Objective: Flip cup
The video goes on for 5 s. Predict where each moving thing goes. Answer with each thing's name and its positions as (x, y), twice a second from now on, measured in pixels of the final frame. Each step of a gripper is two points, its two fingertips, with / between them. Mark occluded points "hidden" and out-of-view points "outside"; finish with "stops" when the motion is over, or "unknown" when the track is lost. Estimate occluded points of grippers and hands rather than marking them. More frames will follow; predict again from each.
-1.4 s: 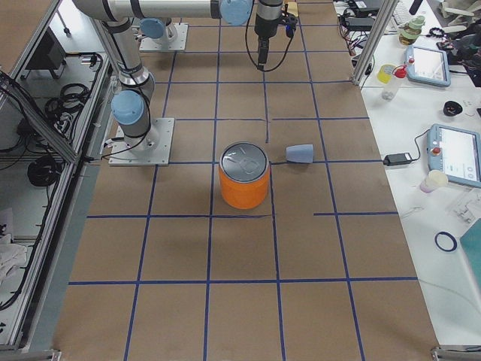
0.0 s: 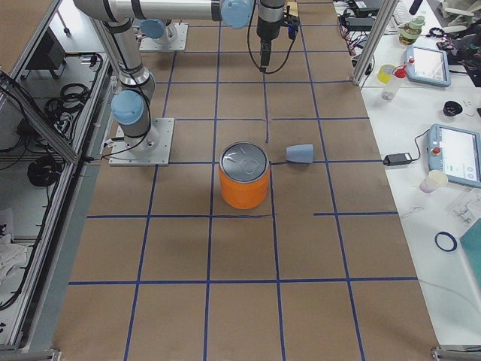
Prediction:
light blue cup: (300, 153) (300, 153) (300, 153) (300, 153) (300, 153) (300, 153) (301, 148) (303, 137) (305, 127) (296, 101) (288, 83)
robot's right gripper: (263, 57)/(263, 72) (264, 58)/(264, 73) (272, 74)/(270, 89) (286, 107)/(283, 122) (292, 127)/(289, 140) (298, 139)/(295, 153) (300, 147)/(297, 160) (301, 148)/(298, 160) (304, 132)/(303, 145) (294, 96)/(303, 105) (279, 77)/(293, 79)

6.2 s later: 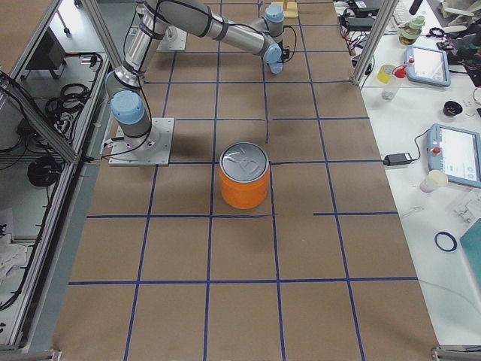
robot's left gripper: outside outside outside outside outside (261, 7)/(261, 7) (270, 28)/(270, 24) (276, 40)/(276, 35) (276, 49)/(278, 44) (274, 54)/(278, 49) (275, 57)/(279, 52)
robot's right gripper: (269, 64)/(282, 64) (269, 63)/(283, 62) (269, 59)/(285, 59) (275, 56)/(292, 60) (278, 72)/(288, 85) (271, 69)/(274, 84) (262, 53)/(261, 68) (266, 59)/(264, 74) stops

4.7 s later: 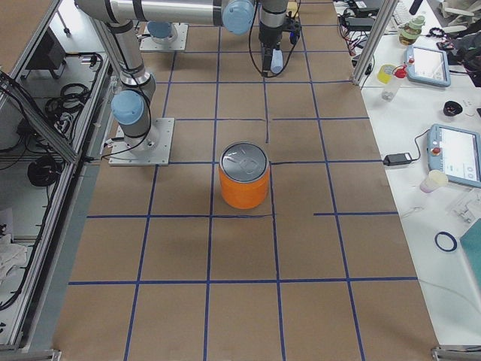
light blue cup: (276, 62) (277, 59) (277, 56) (278, 54) (280, 45) (283, 35) stops
robot's left gripper: (274, 56)/(278, 51) (277, 57)/(278, 54) (279, 53)/(279, 52) (279, 46)/(280, 46) (278, 35)/(278, 35) (283, 27)/(283, 28) (284, 27)/(284, 27) (282, 25)/(282, 29) (281, 11)/(279, 18) outside outside

